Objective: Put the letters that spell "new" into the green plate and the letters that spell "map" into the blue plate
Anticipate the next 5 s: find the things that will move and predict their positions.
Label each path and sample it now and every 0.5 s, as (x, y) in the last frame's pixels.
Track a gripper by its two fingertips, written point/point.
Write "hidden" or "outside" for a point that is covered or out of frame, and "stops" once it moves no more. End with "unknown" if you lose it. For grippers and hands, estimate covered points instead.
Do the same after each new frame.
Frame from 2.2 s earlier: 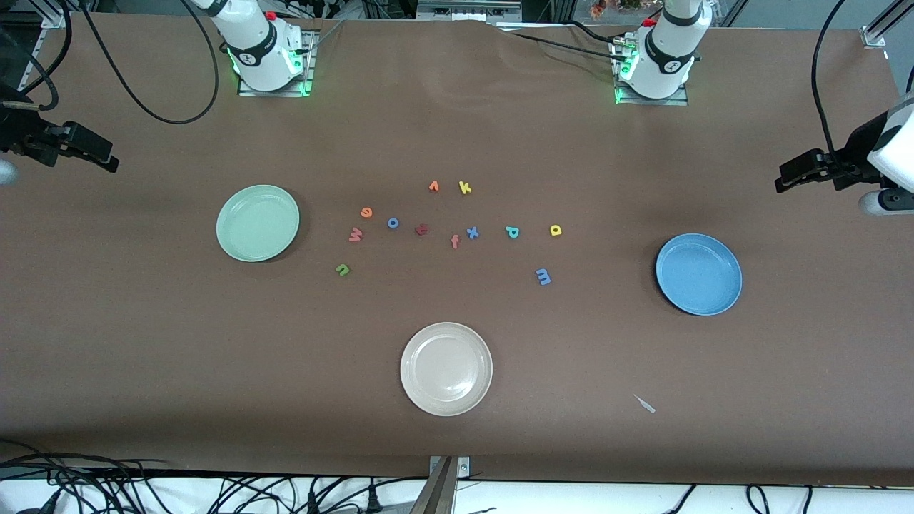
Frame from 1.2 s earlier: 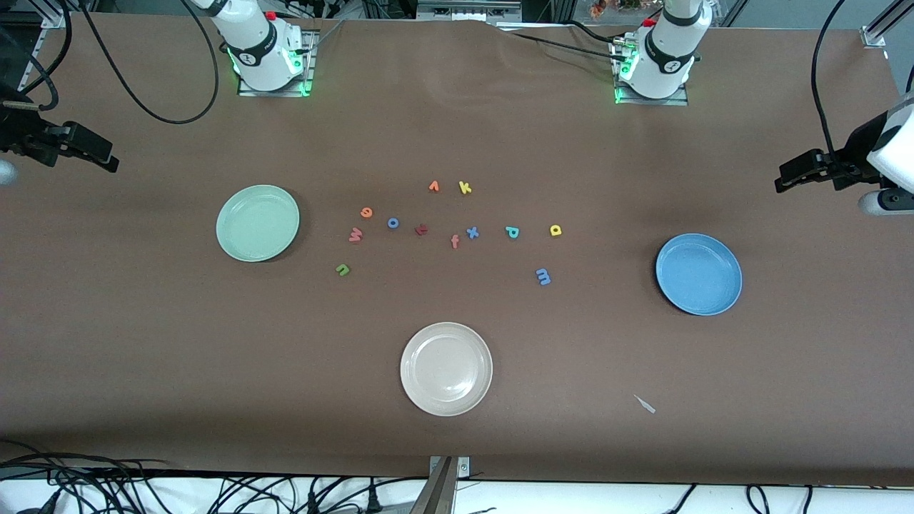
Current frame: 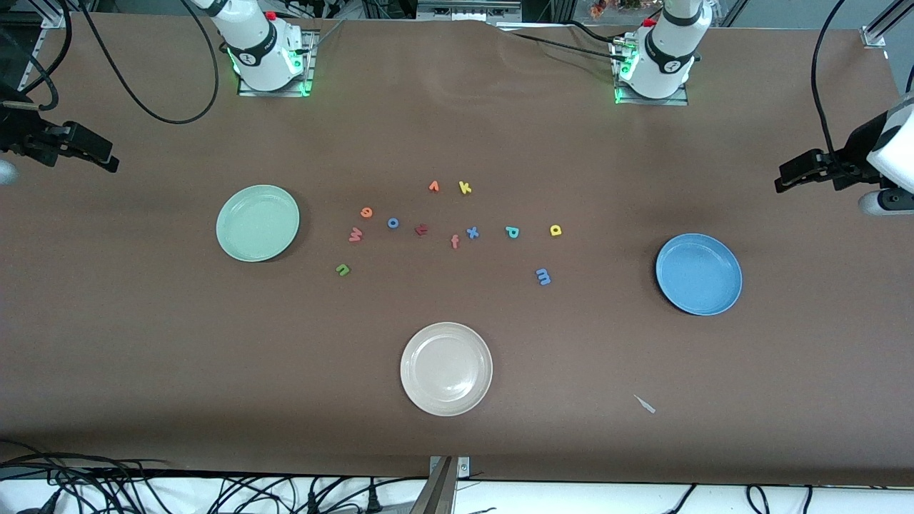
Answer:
robot's left gripper: (778, 187)/(832, 185) (777, 187)/(831, 185) (777, 187)/(831, 185) (776, 187)/(830, 185) (775, 188)/(829, 186) (775, 188)/(829, 186) (766, 194)/(819, 192) (678, 227)/(723, 227) (562, 255)/(602, 245) (524, 253)/(559, 241) (519, 268)/(551, 255)
robot's right gripper: (57, 161)/(114, 167) (57, 161)/(114, 167) (57, 161)/(114, 167) (57, 161)/(114, 167) (57, 161)/(114, 166) (58, 161)/(114, 166) (71, 162)/(127, 166) (202, 213)/(250, 215) (272, 260)/(310, 274) (333, 271)/(358, 293) (328, 259)/(350, 280)

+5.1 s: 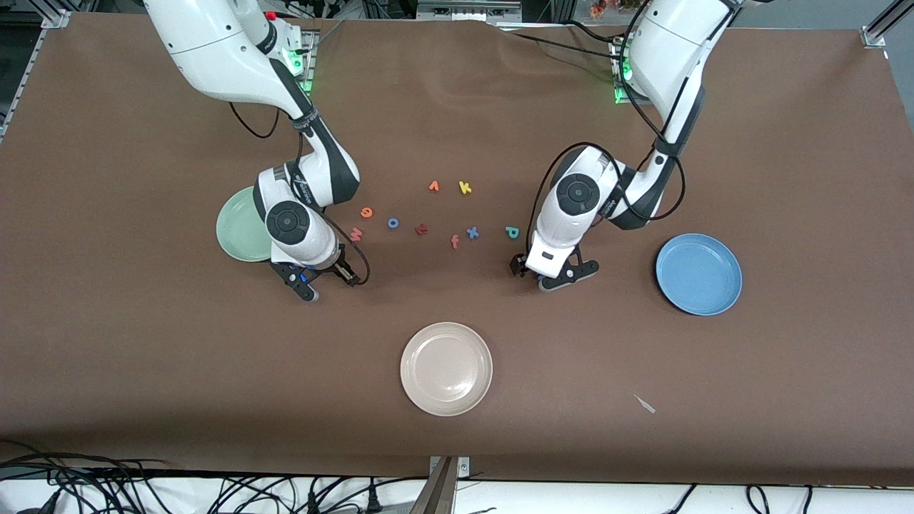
green letter n: (343, 268) hidden hidden (264, 224) (264, 224) (264, 224) (264, 224) (264, 224) hidden hidden hidden
robot's left gripper: (520, 272)/(553, 261) (528, 275)/(549, 268) (534, 275)/(544, 272) (573, 270)/(583, 268) (644, 263)/(655, 265) (696, 261)/(707, 264) (688, 257)/(700, 259) (665, 248)/(704, 253) (586, 235)/(624, 233) (542, 221)/(576, 213) (536, 226)/(567, 217)
robot's right gripper: (332, 260)/(350, 278) (338, 267)/(345, 274) (285, 238)/(294, 243) (258, 225)/(268, 229) (243, 222)/(277, 235) (305, 225)/(341, 236) (332, 234)/(365, 242) (344, 234)/(369, 240) (351, 235)/(361, 237) (301, 224)/(311, 226) (273, 211)/(283, 212)

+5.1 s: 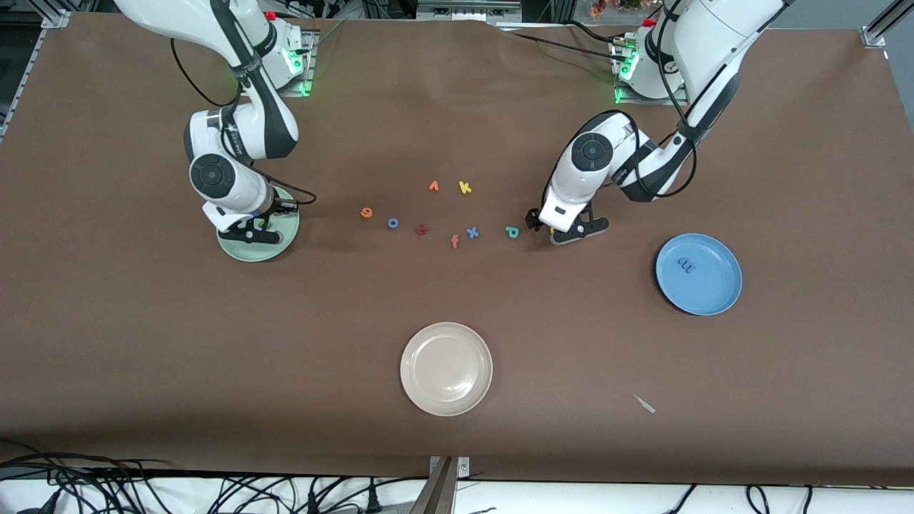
orange letter e: (367, 211) (367, 211) (367, 211) (367, 211) hidden hidden hidden hidden hidden (250, 221) (250, 221)
yellow letter a: (556, 230) hidden hidden hidden hidden hidden hidden hidden (687, 253) stops
robot's left gripper: (536, 227)/(566, 218) (542, 231)/(563, 225) (547, 231)/(559, 228) (568, 236)/(578, 234) (610, 242)/(621, 243) (690, 250)/(701, 254) (679, 251)/(702, 260) (606, 248)/(644, 250) (537, 235)/(573, 228) (506, 230)/(539, 217) (497, 237)/(526, 224)
robot's right gripper: (274, 210)/(284, 211) (261, 206)/(290, 209) (299, 200)/(336, 212) (339, 207)/(363, 224) (353, 206)/(374, 223) (355, 208)/(375, 223) (362, 214)/(370, 220) (301, 215)/(311, 220) (240, 220)/(251, 223) (230, 212)/(264, 220) (200, 213)/(242, 220)

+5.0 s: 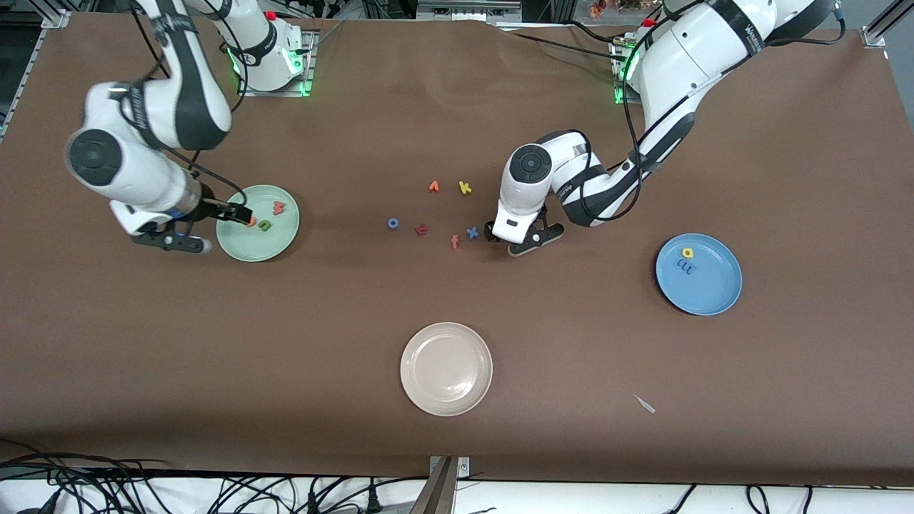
robot's left gripper: (497, 237)/(526, 224) (503, 237)/(520, 229) (505, 236)/(515, 231) (521, 238)/(531, 234) (573, 249)/(585, 247) (647, 264)/(659, 266) (690, 267)/(703, 272) (697, 268)/(737, 282) (713, 265)/(755, 277) (744, 260)/(790, 261) (770, 221)/(821, 215)
robot's right gripper: (202, 213)/(243, 220) (131, 211)/(180, 218) (40, 168)/(93, 177) (35, 157)/(91, 160) (41, 171)/(96, 173) (48, 171)/(104, 171) (49, 164)/(106, 162) stops

